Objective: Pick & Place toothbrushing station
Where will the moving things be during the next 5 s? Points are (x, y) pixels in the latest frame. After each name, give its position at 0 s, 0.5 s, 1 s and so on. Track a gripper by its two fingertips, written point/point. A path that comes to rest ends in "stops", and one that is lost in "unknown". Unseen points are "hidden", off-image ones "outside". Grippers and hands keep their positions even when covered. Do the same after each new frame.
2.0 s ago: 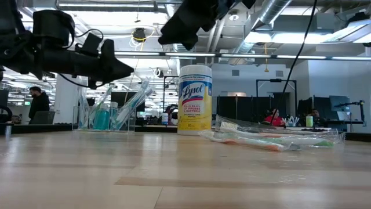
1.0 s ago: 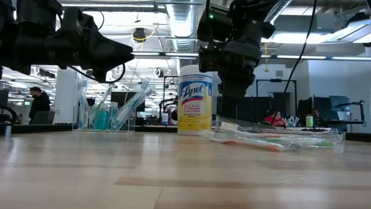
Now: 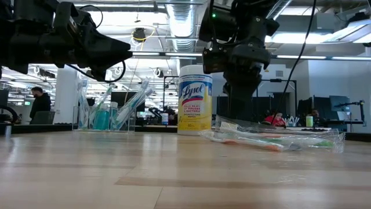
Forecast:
wrapped orange toothbrush: (270, 129) (271, 130) (272, 131) (272, 129) (238, 111) (184, 73) (160, 50) (148, 33) stops
robot's left gripper: (132, 54)/(130, 48) (132, 54)/(130, 48) (132, 54)/(130, 48) (132, 54)/(130, 48) (132, 54)/(130, 48) (133, 55)/(131, 49) (133, 55)/(132, 50) (140, 38)/(139, 33) (142, 28)/(140, 23) stops
robot's right gripper: (231, 119)/(229, 121) (238, 125)/(236, 126) (247, 135)/(246, 136) (246, 132)/(246, 132) (212, 105)/(212, 105) (165, 60)/(165, 60) (146, 34)/(146, 34) (136, 8)/(136, 8) (138, 11)/(138, 11) (137, 8)/(137, 8) (137, 8)/(137, 8)

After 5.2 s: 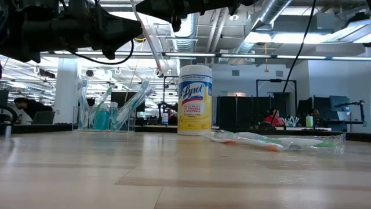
wrapped orange toothbrush: (147, 31) (148, 30) (148, 31) (148, 31) (135, 37) (123, 50) (121, 64) (122, 72) (125, 80) (124, 85) (123, 90)
robot's left gripper: (142, 31)/(141, 26) (142, 30)/(141, 26) (146, 17)/(145, 12) (146, 18)/(146, 16) (133, 25)/(133, 24) (123, 42)/(123, 42) (120, 55)/(121, 55) (125, 62)/(126, 62) (125, 68)/(126, 68) (125, 72)/(125, 72) (123, 79)/(124, 79)
robot's right gripper: (137, 8)/(137, 8) (137, 8)/(137, 8) (137, 8)/(137, 8) (137, 10)/(137, 10) (139, 14)/(140, 18) (139, 16)/(141, 21) (139, 17)/(140, 21) (140, 19)/(141, 23) (142, 25)/(143, 29) stops

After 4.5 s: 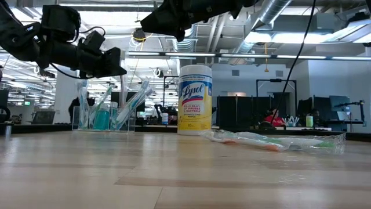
wrapped orange toothbrush: (124, 85) (123, 90) (122, 96) (121, 100) (121, 100) (122, 100) (122, 100) (123, 100) (124, 100) (126, 101) (128, 101)
robot's left gripper: (125, 72)/(125, 72) (123, 79)/(124, 79) (123, 87)/(123, 87) (122, 95)/(123, 94) (120, 95)/(123, 95) (119, 94)/(125, 93) (119, 93)/(128, 91) (121, 85)/(130, 83) (122, 81)/(129, 81) (126, 77)/(131, 76) (127, 74)/(130, 70)
robot's right gripper: (142, 25)/(143, 29) (142, 25)/(143, 30) (142, 26)/(143, 30) (142, 26)/(143, 30) (142, 26)/(143, 30) (142, 26)/(143, 30) (142, 26)/(143, 30) (144, 29)/(145, 34) (147, 35)/(148, 39) (164, 58)/(164, 62) (193, 91)/(193, 95)

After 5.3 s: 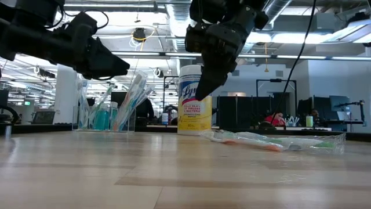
wrapped orange toothbrush: (243, 140) (243, 140) (243, 140) (242, 139) (242, 139) (241, 140) (241, 140) (245, 138) (246, 136) (219, 123) (177, 89)
robot's right gripper: (197, 97)/(197, 100) (205, 121)/(206, 122) (209, 127)/(210, 127) (210, 132)/(211, 132) (210, 134)/(212, 134) (209, 131)/(211, 131) (211, 132)/(214, 133) (211, 135)/(215, 136) (209, 134)/(209, 135) (189, 116)/(189, 116) (152, 75)/(152, 75)

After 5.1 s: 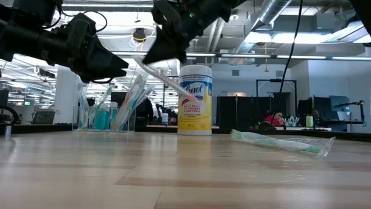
wrapped orange toothbrush: (168, 81) (145, 62) (137, 53) (134, 48) (132, 48) (131, 51) (121, 55) (112, 56) (106, 60) (99, 66) (93, 72)
robot's left gripper: (126, 73)/(128, 66) (129, 65)/(129, 56) (131, 47)/(130, 34) (131, 38)/(130, 28) (131, 33)/(131, 32) (130, 36)/(130, 35) (121, 44)/(121, 44) (113, 48)/(113, 47) (107, 50)/(107, 50) (102, 59)/(103, 59) (96, 64)/(96, 64)
robot's right gripper: (145, 65)/(145, 65) (131, 41)/(131, 41) (125, 28)/(125, 28) (123, 23)/(123, 23) (122, 21)/(122, 21) (122, 22)/(123, 26) (123, 24)/(124, 28) (123, 26)/(125, 30) (124, 30)/(126, 34) stops

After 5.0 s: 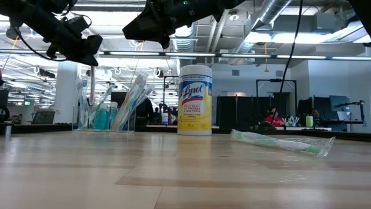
wrapped orange toothbrush: (93, 72) (88, 76) (85, 85) (83, 91) (82, 96) (81, 98) stops
robot's left gripper: (96, 64)/(96, 64) (90, 67)/(91, 67) (88, 74)/(89, 74) (85, 83)/(86, 83) (84, 89)/(85, 89) (83, 89)/(85, 89) (83, 91)/(84, 92) (78, 91)/(83, 92) (73, 89)/(84, 91) (74, 94)/(83, 95) (78, 105)/(85, 105)

